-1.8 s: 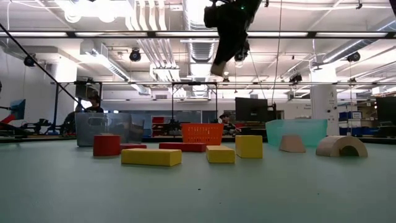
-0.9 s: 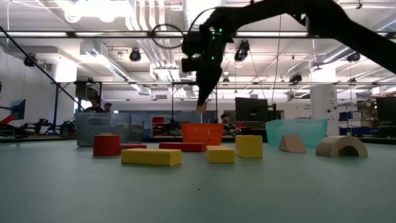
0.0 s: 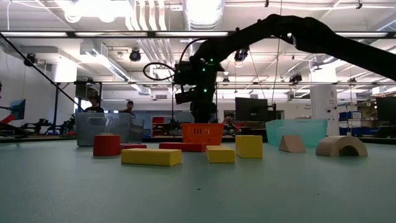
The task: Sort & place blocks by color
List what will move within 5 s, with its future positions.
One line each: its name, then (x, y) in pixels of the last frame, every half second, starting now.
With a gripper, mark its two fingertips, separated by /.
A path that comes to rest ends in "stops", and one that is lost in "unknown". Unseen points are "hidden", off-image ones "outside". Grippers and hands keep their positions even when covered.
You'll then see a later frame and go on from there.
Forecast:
red cylinder block: (106, 146) (106, 146) (106, 146) (106, 146) (106, 146) (106, 146) (106, 146) (106, 146) (120, 112) hidden hidden
robot's left gripper: outside outside outside (132, 29)/(136, 10) (111, 90)/(114, 81) (107, 123)/(112, 118) (105, 144)/(111, 144) (106, 145)/(110, 145) (112, 130)/(114, 129) (164, 8)/(165, 0) outside
robot's right gripper: (198, 135)/(198, 134) (197, 130)/(197, 129) (196, 70)/(200, 74) (202, 0)/(206, 10) outside outside outside outside outside outside outside

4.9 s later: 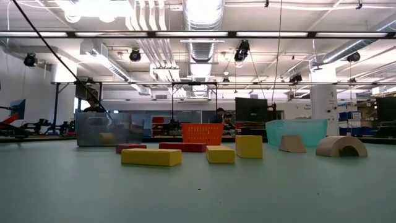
red cylinder block: hidden hidden hidden hidden hidden hidden (267, 63) (288, 103) (293, 122) (292, 126) hidden
robot's right gripper: outside outside outside outside outside (249, 16)/(249, 18) (268, 62)/(269, 63) (291, 108)/(293, 108) (291, 122)/(293, 122) (294, 128)/(296, 127) (292, 126)/(297, 126)

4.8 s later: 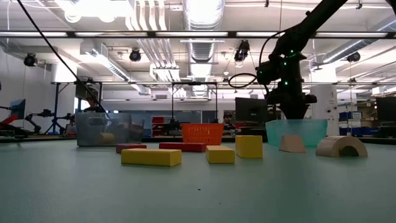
half-round natural wood block: (292, 144) (292, 144) (292, 144) (292, 144) (292, 144) (292, 144) (292, 144) (290, 144) (289, 144) (286, 144) (275, 137)
robot's right gripper: (293, 128)/(297, 127) (289, 111)/(294, 111) (273, 77)/(278, 80) (265, 59)/(273, 64) (265, 87)/(276, 89) (286, 117)/(297, 117) (292, 135)/(304, 135) (290, 150)/(303, 150) (281, 146)/(296, 147) (280, 147)/(294, 148) (275, 141)/(284, 142)

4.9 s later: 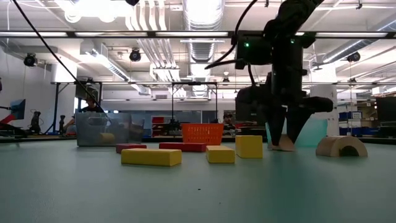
half-round natural wood block: (282, 143) (249, 111) (223, 85) (211, 93) (203, 107) (202, 121) (202, 132) hidden hidden hidden hidden
robot's left gripper: outside outside outside outside outside outside outside outside outside (172, 1)/outside (171, 65)/(168, 57)
robot's right gripper: (279, 145)/(288, 146) (245, 112)/(254, 114) (221, 85)/(228, 89) (211, 88)/(217, 92) (206, 110)/(211, 112) (202, 121)/(206, 123) (200, 123)/(205, 125) (199, 118)/(206, 121) (208, 59)/(213, 64) (220, 12)/(224, 19) outside/(231, 5)

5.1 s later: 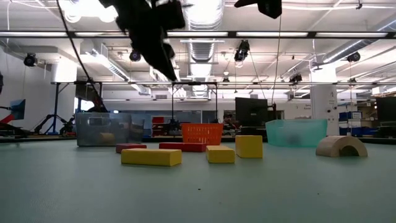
long flat red block: (183, 147) (183, 147) (183, 147) (183, 147) (182, 147) (183, 139) (190, 97) hidden hidden hidden hidden
robot's left gripper: (173, 81)/(169, 75) (179, 125)/(172, 126) (187, 134)/(181, 136) (184, 138)/(178, 140) (187, 143)/(181, 145) (185, 148)/(180, 150) (192, 117)/(190, 116) (191, 22)/(192, 16) outside outside outside
robot's right gripper: outside/(235, 5) outside/(242, 0) outside/(242, 2) outside/(242, 3) outside/(242, 4) outside/(242, 4) outside outside outside outside outside

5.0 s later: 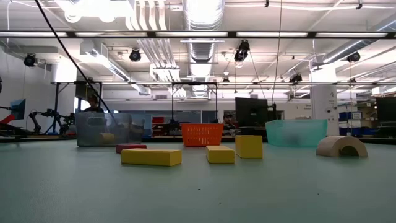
long flat red block: hidden hidden hidden hidden (247, 22) (267, 59) (277, 85) (279, 97) (281, 107) (281, 120) (280, 125)
robot's right gripper: outside outside outside outside (231, 6)/(235, 12) (259, 62)/(265, 65) (268, 91)/(275, 93) (271, 100)/(278, 101) (276, 108)/(283, 108) (274, 121)/(281, 122) (273, 124)/(280, 125)

